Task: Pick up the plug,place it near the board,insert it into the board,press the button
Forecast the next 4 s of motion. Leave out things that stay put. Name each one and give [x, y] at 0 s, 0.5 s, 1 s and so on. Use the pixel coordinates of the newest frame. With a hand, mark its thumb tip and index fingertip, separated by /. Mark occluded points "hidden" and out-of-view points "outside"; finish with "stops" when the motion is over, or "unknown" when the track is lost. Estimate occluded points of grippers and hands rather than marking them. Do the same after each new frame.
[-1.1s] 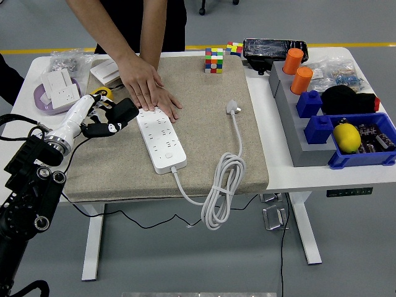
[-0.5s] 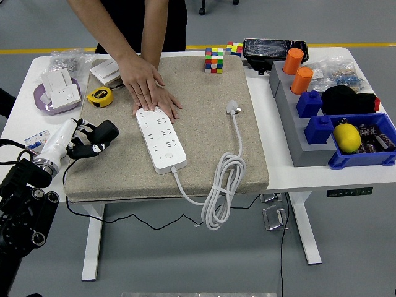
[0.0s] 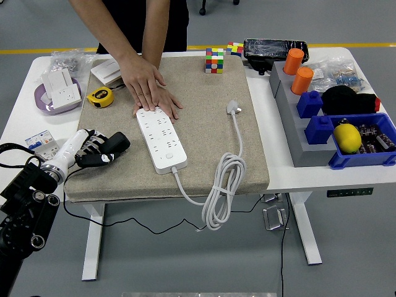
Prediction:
white circuit breaker with blue switch: [43, 147] [43, 147] [43, 147] [43, 147] [43, 147] [43, 147] [43, 147] [11, 100] [15, 100]
left robot hand: [118, 155]/[108, 139] [121, 137]/[104, 120] [91, 84]/[85, 87] [42, 59]/[78, 64] [25, 58]/[71, 60] [34, 59]/[77, 62] [38, 59]/[82, 64] [33, 61]/[80, 69] [37, 62]/[82, 67]
human hand on the left: [165, 85]/[156, 104] [164, 85]/[156, 104] [163, 87]/[156, 104] [124, 25]/[126, 35] [94, 27]/[91, 29] [84, 50]/[79, 54] [41, 131]/[26, 145] [24, 90]/[4, 88] [90, 22]/[85, 32]
human hand on the right: [134, 114]/[173, 121] [134, 114]/[173, 121] [134, 114]/[173, 121] [134, 113]/[173, 121] [137, 100]/[173, 112] [161, 52]/[176, 67] [175, 9]/[183, 17] [166, 19]/[174, 28] [160, 32]/[167, 43]

